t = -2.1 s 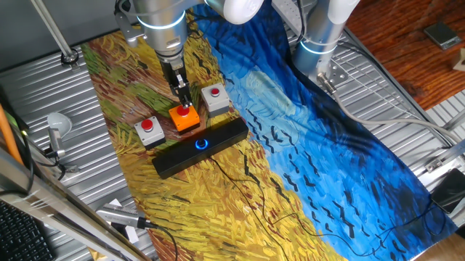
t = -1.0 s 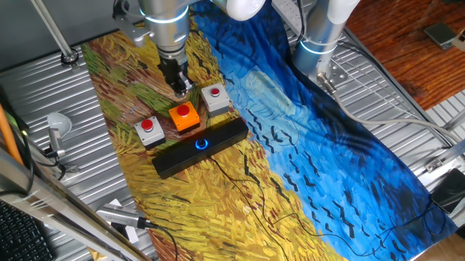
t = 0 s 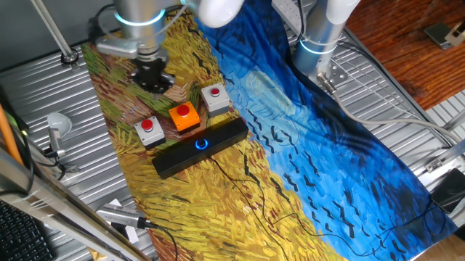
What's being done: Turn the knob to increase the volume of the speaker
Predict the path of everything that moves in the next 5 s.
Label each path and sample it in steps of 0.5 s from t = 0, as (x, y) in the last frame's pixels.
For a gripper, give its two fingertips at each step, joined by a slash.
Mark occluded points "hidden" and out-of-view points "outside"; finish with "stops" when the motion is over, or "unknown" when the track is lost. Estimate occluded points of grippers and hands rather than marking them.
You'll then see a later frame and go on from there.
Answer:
wooden block: (456, 36) (453, 30) (454, 26) (451, 26) (449, 27) stops
gripper: (154, 97)/(154, 97) (147, 96)/(147, 96) (147, 96)/(147, 96) (157, 107)/(154, 107) (175, 117)/(168, 119) (178, 116)/(165, 120) (182, 117)/(169, 122) (201, 126)/(188, 131) (202, 131)/(189, 134) stops

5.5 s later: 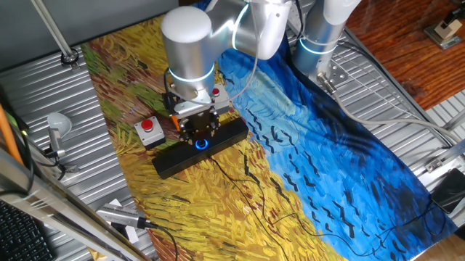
gripper: (209, 135)/(192, 142) (210, 136)/(192, 142) (209, 136)/(192, 143) (211, 140)/(194, 147) (212, 139)/(195, 147) (208, 141)/(198, 145) (206, 142)/(199, 144) (206, 143)/(198, 144) (206, 144)/(198, 142) (204, 146)/(199, 142) (202, 147)/(199, 141)

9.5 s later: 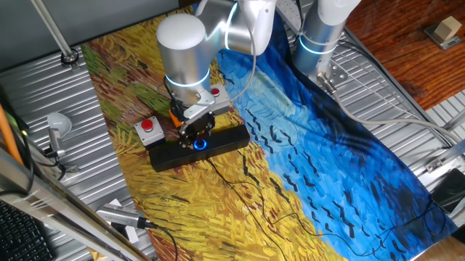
gripper: (205, 137)/(194, 145) (205, 137)/(194, 145) (205, 137)/(194, 146) (206, 143)/(193, 152) (204, 143)/(194, 149) (205, 141)/(194, 147) (204, 142)/(195, 147) (203, 143)/(196, 146) (203, 144)/(195, 144) (202, 146)/(195, 143) (200, 147)/(196, 142)

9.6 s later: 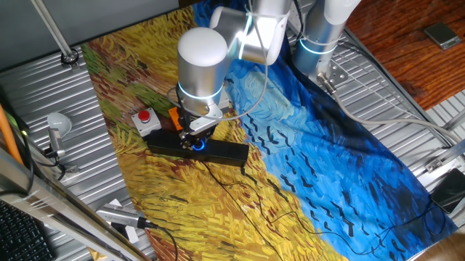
gripper: (202, 142)/(192, 148) (203, 142)/(192, 147) (203, 142)/(192, 148) (201, 143)/(194, 146) (201, 144)/(194, 145) (201, 145)/(194, 144) (200, 147)/(195, 143) (199, 148)/(195, 142) (199, 148)/(197, 141) (199, 149)/(196, 141) (205, 153)/(189, 137)

